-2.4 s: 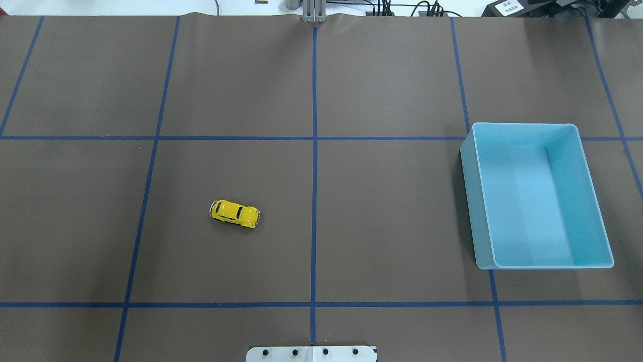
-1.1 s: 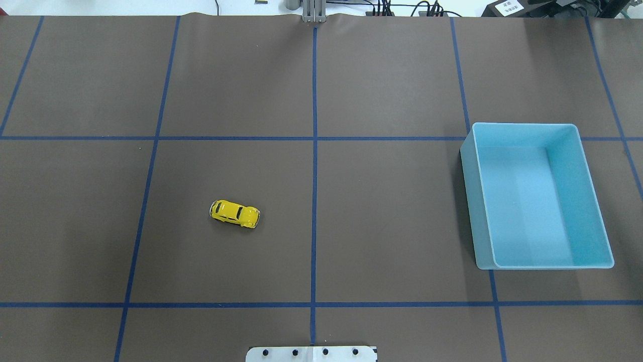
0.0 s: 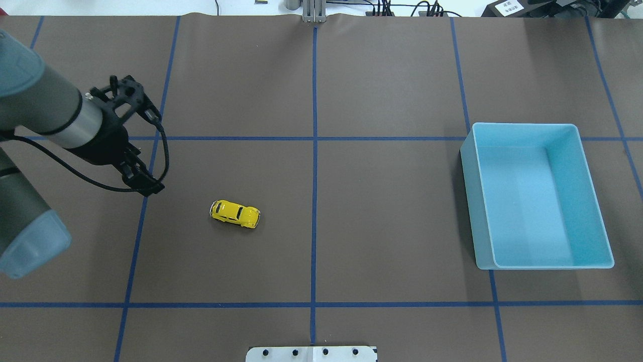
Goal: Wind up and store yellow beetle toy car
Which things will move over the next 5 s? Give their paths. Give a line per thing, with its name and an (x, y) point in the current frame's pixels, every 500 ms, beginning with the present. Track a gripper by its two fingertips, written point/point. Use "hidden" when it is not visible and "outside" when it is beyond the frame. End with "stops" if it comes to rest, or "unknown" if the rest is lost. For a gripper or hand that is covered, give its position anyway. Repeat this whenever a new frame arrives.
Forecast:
yellow beetle toy car: (235, 213) (235, 213) (235, 213) (235, 213) (235, 213) (235, 213) (235, 213) (236, 212) (229, 201) (213, 188) (196, 184)
robot's left gripper: (138, 156)/(159, 188) (196, 175)/(205, 216) (219, 177)/(206, 217) (238, 191)/(222, 228) (245, 196)/(231, 232) (247, 192)/(234, 226) (251, 197)/(238, 232) (249, 202)/(240, 225) (244, 192)/(238, 211) (223, 175)/(220, 196) (207, 169)/(204, 190)

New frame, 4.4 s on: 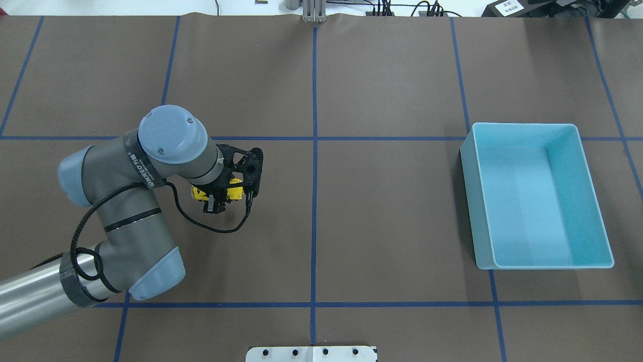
yellow beetle toy car: (218, 189) (201, 185) (184, 187) (173, 196) (168, 202) (165, 206) (164, 206) (163, 206) (160, 207) (156, 208) (151, 210)
robot's left gripper: (230, 180)/(226, 200) (210, 169)/(208, 189) (199, 176)/(196, 197) (183, 185)/(180, 206) (182, 189)/(176, 209) (178, 196)/(172, 216) (178, 196)/(172, 216) (177, 196)/(171, 215) (174, 197)/(168, 217) (170, 199)/(165, 218) (164, 201)/(159, 220)

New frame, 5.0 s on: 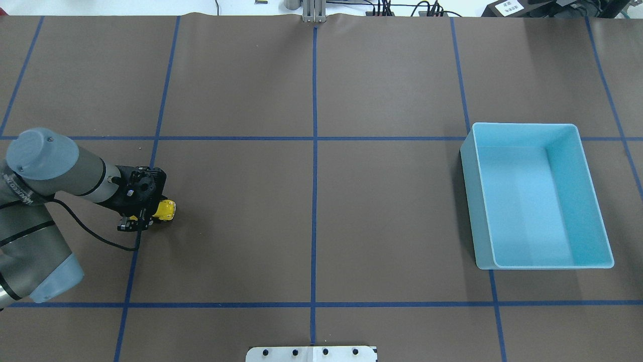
yellow beetle toy car: (151, 210) (145, 207) (140, 205) (135, 203) (128, 204) (123, 205) (118, 206) (113, 207) (111, 208) (108, 208) (136, 208)
robot's left gripper: (164, 201)/(158, 220) (158, 199)/(152, 218) (153, 195)/(148, 214) (149, 194)/(143, 212) (142, 194)/(137, 213) (136, 196)/(131, 215) (132, 197)/(126, 216) (127, 199)/(121, 218) (126, 199)/(120, 218) (121, 199)/(114, 218) (119, 190)/(108, 221)

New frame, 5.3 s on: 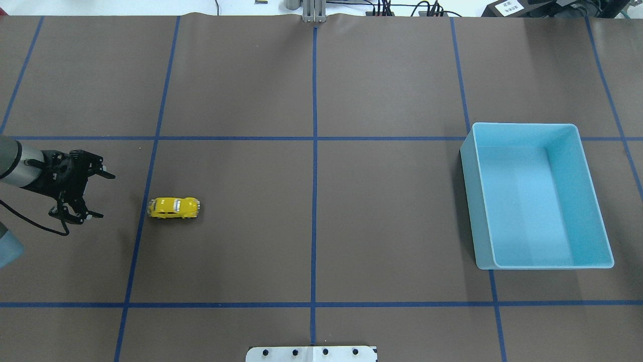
yellow beetle toy car: (174, 208) (297, 208) (347, 208) (391, 208) (402, 208) stops
robot's left gripper: (113, 180)/(102, 215) (63, 153)/(58, 188) outside outside outside outside stops
robot's right gripper: outside outside outside outside (528, 98)/(558, 74) (452, 172)/(470, 136) (434, 217)/(441, 176) (422, 227)/(423, 188) (411, 218)/(412, 181) (400, 214)/(401, 178) (398, 220)/(399, 183)

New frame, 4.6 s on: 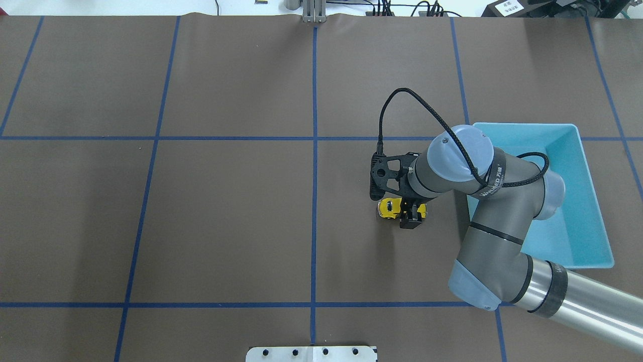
yellow beetle toy car: (402, 208) (402, 208) (402, 208) (401, 213) (410, 201) (429, 184) (506, 183) (524, 194) (543, 205) (538, 206) (525, 206)
robot's right gripper: (399, 216)/(400, 179) (398, 221)/(398, 184) (398, 228)/(399, 191) (396, 228)/(397, 199) (391, 217)/(393, 199) (421, 191)/(423, 170) (502, 196)/(500, 172) (542, 214)/(536, 192) (542, 215)/(537, 195) (537, 215)/(533, 196) (520, 214)/(516, 196)

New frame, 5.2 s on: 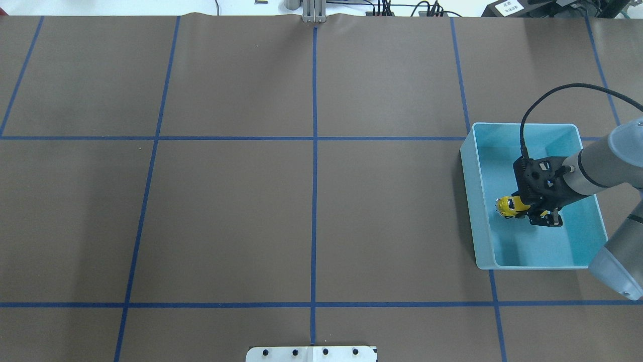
robot's right gripper: (518, 215)/(514, 197) (518, 221)/(511, 192) (522, 212)/(516, 172) (581, 157)/(596, 121) outside outside outside outside stops

